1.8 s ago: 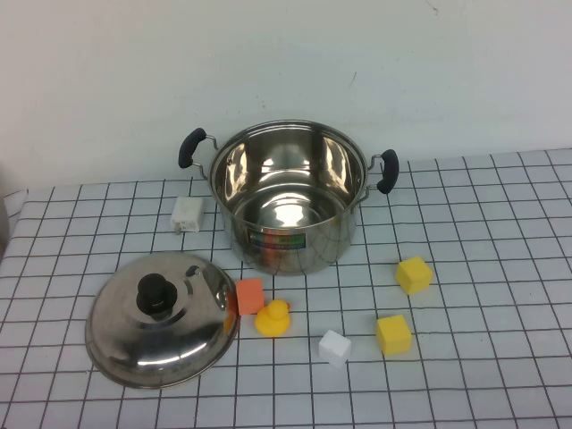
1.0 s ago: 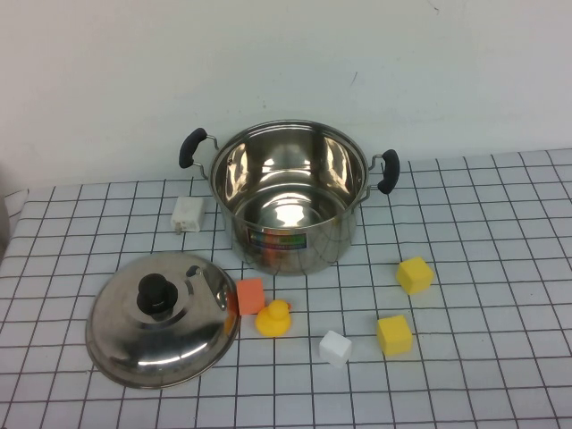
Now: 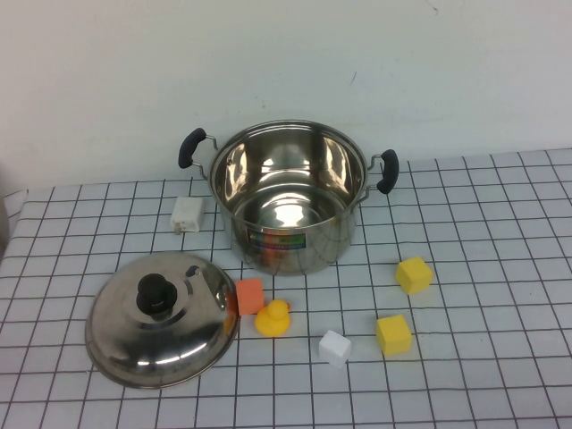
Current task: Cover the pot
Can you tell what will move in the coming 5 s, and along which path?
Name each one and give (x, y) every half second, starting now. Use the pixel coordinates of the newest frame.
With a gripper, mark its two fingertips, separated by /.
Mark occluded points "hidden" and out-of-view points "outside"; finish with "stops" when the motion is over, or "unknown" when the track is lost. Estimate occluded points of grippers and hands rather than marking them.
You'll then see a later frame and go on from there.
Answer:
robot's left gripper: outside outside outside outside (97, 216)/(129, 217) (114, 238)/(155, 237) (130, 240)/(168, 242) (135, 297)/(170, 297) (145, 273)/(181, 271) (145, 269)/(180, 265) (148, 269)/(171, 265)

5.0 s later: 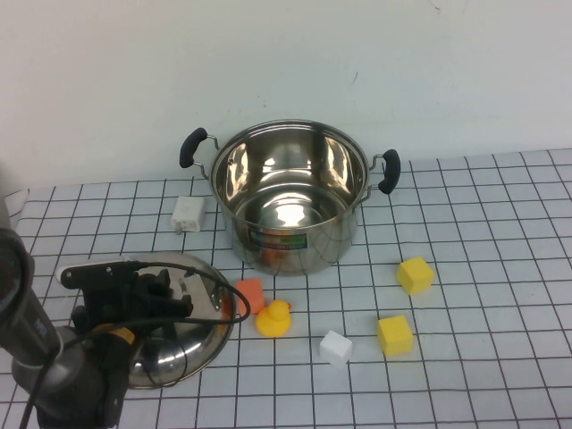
steel pot lid with black knob: (157, 319) (114, 269) (177, 156) (220, 158) (262, 160) (289, 163) (292, 169) (295, 173) stops
robot's left gripper: (148, 269)/(171, 265) (103, 215)/(129, 211) (164, 93)/(191, 94) (261, 78)/(284, 83) (288, 96)/(309, 100) (294, 112)/(315, 117) (307, 118)/(327, 123) (301, 118)/(332, 125) (259, 50)/(303, 56) outside outside

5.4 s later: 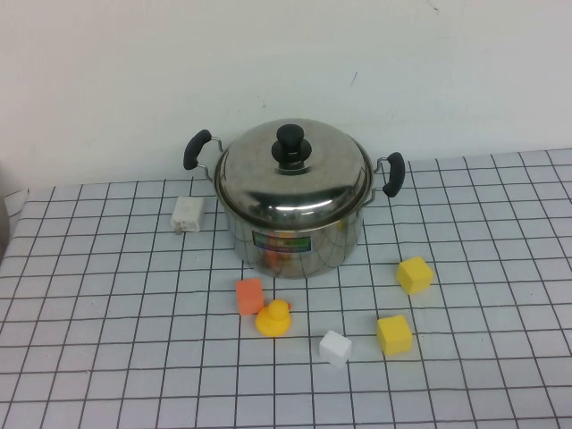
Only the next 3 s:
robot's left gripper: outside outside outside (14, 418)/(14, 418) outside stops

